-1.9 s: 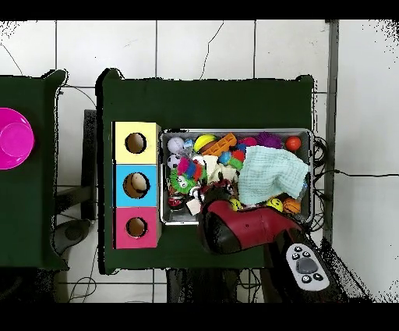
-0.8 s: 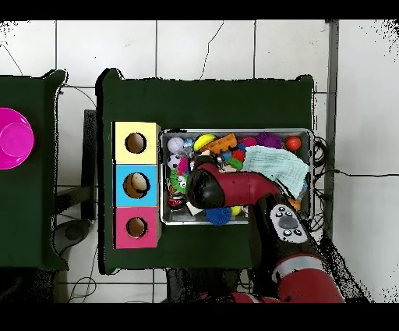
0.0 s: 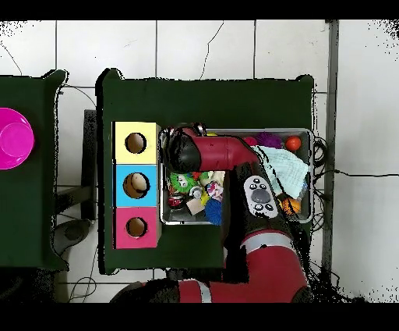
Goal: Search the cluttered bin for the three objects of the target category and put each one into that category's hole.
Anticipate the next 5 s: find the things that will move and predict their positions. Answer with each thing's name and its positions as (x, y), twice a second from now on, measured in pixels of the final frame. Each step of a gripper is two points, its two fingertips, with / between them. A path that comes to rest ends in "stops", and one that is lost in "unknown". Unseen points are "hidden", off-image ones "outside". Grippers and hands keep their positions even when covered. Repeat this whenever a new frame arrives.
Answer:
blue candy in clear wrapper: hidden hidden hidden hidden hidden (177, 180) (178, 180) (169, 174) (144, 175) (124, 186) (113, 200)
gripper: (181, 126)/(192, 124) (181, 133)/(193, 132) (186, 147)/(198, 146) (189, 148)/(200, 149) (192, 153)/(192, 153) (187, 169)/(187, 169) (185, 169)/(185, 169) (179, 163)/(179, 163) (150, 163)/(150, 163) (125, 172)/(125, 172) (121, 194)/(121, 194)

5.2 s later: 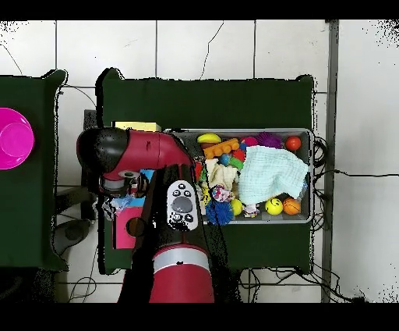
blue candy in clear wrapper: (115, 204) (120, 197) (126, 194) (130, 192) (135, 189) hidden (139, 182) stops
gripper: (121, 195)/(121, 195) (125, 188)/(125, 188) (129, 181)/(129, 181) (127, 181)/(138, 181) (130, 182)/(143, 182) (143, 189)/(156, 189) (182, 177)/(195, 178) (232, 162)/(245, 164) (246, 167)/(258, 168) (243, 166)/(255, 166) (247, 165)/(259, 163)

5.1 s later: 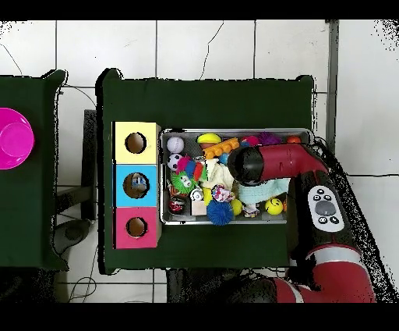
light blue cloth: (272, 174) (270, 174) (266, 175) (247, 170) (226, 167) (209, 167) (212, 165) (214, 166) stops
gripper: (249, 164)/(260, 162) (256, 161)/(256, 161) (241, 167)/(241, 167) (214, 160)/(214, 160) (188, 158)/(188, 158) (169, 163)/(169, 163) (157, 163)/(171, 163) (173, 165)/(187, 164) (204, 168)/(217, 167) (231, 162)/(244, 160) (252, 160)/(264, 158)

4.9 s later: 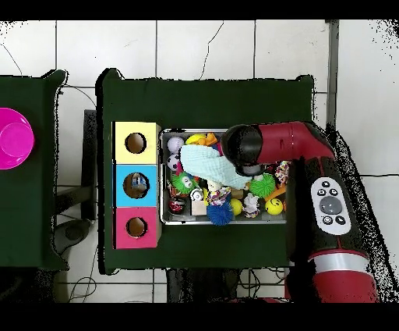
gripper: (249, 160)/(261, 158) (273, 157)/(286, 154) (298, 162)/(311, 159) (301, 173)/(314, 171) (294, 188)/(306, 186) (295, 188)/(307, 186) (296, 189)/(308, 185) (295, 188)/(306, 185) (304, 181)/(305, 181) (303, 180)/(305, 179) (295, 182)/(296, 181)

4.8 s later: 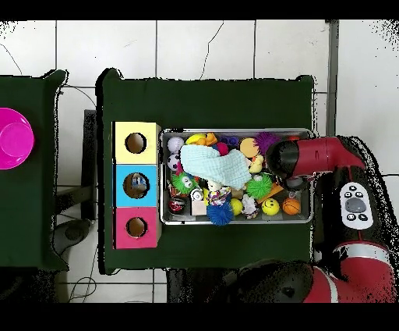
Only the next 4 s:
blue candy in clear wrapper: hidden hidden (261, 187) (231, 187) (190, 185) (147, 186) (122, 192) (117, 195) (124, 197)
gripper: (299, 181)/(301, 181) (290, 180)/(291, 179) (269, 177)/(271, 177) (236, 179)/(238, 178) (194, 176)/(196, 176) (155, 177)/(157, 177) (128, 184)/(130, 183) (126, 185)/(128, 185) (133, 189)/(133, 189)

